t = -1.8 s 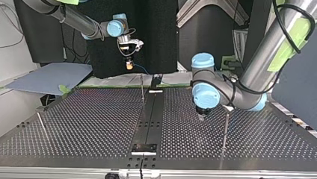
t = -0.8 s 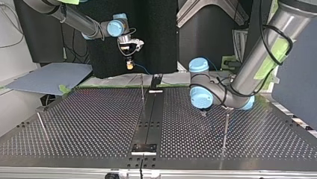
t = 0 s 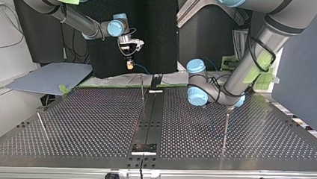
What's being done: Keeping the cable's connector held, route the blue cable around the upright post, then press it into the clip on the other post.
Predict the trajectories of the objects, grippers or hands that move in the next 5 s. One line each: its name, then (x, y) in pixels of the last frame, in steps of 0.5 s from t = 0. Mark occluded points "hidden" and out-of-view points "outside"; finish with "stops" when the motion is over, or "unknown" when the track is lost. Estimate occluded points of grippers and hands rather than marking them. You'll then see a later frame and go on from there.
blue cable: (191, 89) (191, 89) (191, 89) (192, 89) (194, 89) (196, 89) (198, 89) (200, 89) (202, 89) stops
robot's left gripper: (206, 104) (202, 96) (195, 90) (191, 85) (184, 83) (174, 79) (164, 75) (155, 71) (147, 70) (152, 69) (157, 68)

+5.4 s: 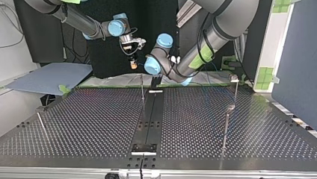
blue cable: (204, 89) (204, 89) (206, 89) (206, 89) (205, 89) (203, 90) (200, 90) (196, 91) (194, 91) (191, 92) (189, 93)
robot's left gripper: (154, 72) (157, 72) (156, 76) (158, 76) (160, 77) (156, 74) (152, 74) (151, 78) (151, 78) (150, 79) (148, 81)
robot's right gripper: (135, 65) (136, 65) (138, 64) (138, 64) (138, 64) (133, 65) (125, 68) (119, 71) (116, 72) (113, 73) (109, 76)

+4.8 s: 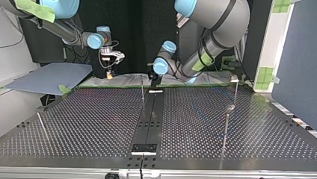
blue cable: (190, 92) (188, 93) (187, 93) (186, 94) stops
robot's left gripper: (150, 80) (148, 79) (150, 81) (150, 86) (153, 89) (154, 90) (154, 86) (149, 82) (147, 75) (143, 74) (144, 75)
robot's right gripper: (111, 75) (108, 76) (107, 77) (104, 80) (102, 83) stops

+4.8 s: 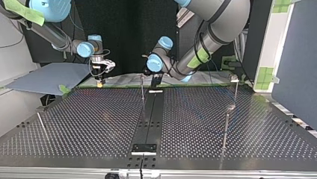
robot's left gripper: (144, 74) (144, 75) (144, 76) (148, 69) (158, 64) (164, 62) (170, 59) (177, 53) (180, 51) stops
robot's right gripper: (101, 83) (101, 83) (101, 83) (101, 83) (100, 83) (99, 83) (95, 86) (92, 89) stops

